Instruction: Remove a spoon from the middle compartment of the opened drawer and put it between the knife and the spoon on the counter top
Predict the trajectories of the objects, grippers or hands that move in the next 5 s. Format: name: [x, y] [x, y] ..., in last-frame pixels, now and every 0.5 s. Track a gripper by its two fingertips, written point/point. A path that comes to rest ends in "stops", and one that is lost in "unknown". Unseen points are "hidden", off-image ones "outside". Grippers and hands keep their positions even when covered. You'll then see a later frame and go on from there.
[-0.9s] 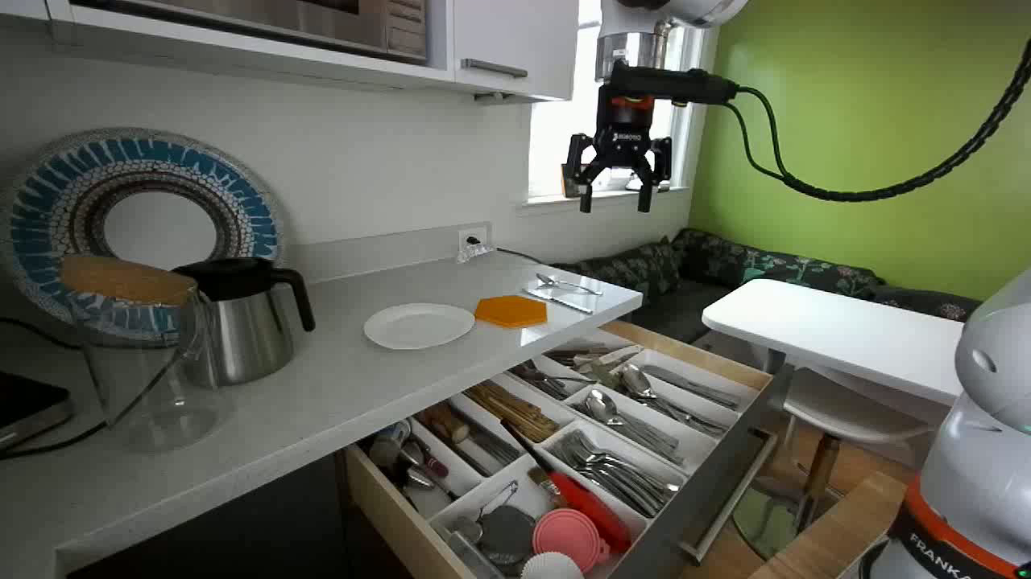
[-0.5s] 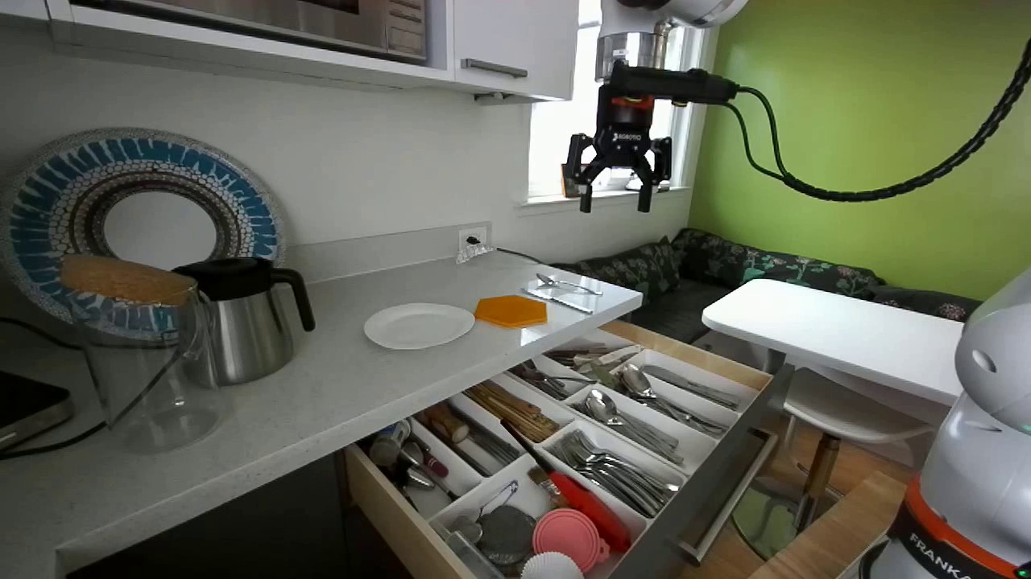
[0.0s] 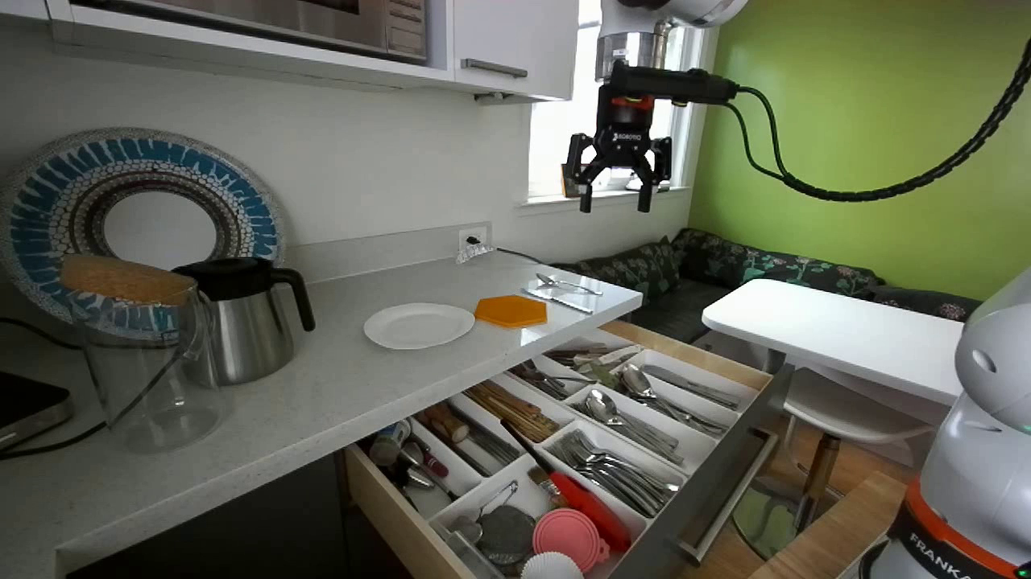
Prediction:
gripper: [642, 212]/[589, 213] [651, 230]/[605, 240] [646, 302]/[614, 319] [668, 344]/[637, 361] [667, 346]/[637, 363] [663, 375]/[639, 398] [660, 389]/[637, 411] [650, 413]/[638, 425] [641, 422]/[630, 432] [634, 427]/[628, 432] [629, 423]/[628, 425]

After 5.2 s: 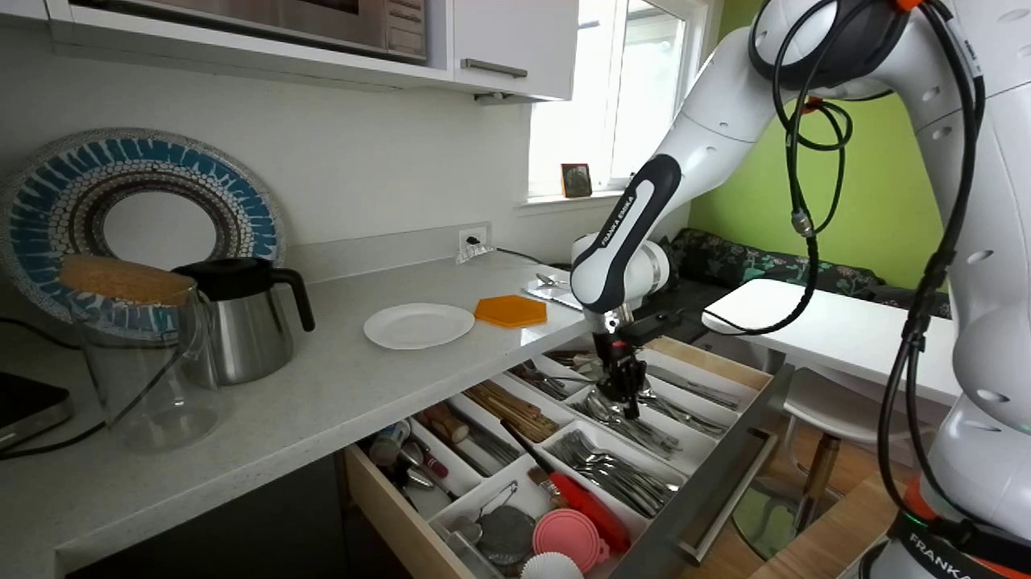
silver spoon: [633, 418] [654, 397] [653, 339] [649, 312] [643, 307] [608, 287] [592, 282] [585, 285] [578, 288] stops
gripper: [634, 416]/[632, 418] [657, 396]/[654, 397] [664, 341]/[661, 341] [654, 311]/[651, 312] [646, 307]/[643, 308] [599, 281]/[597, 282] [604, 278]/[602, 279] [589, 283]/[588, 284] [581, 284]/[579, 285] [576, 288]/[575, 289] [575, 288]/[572, 292]

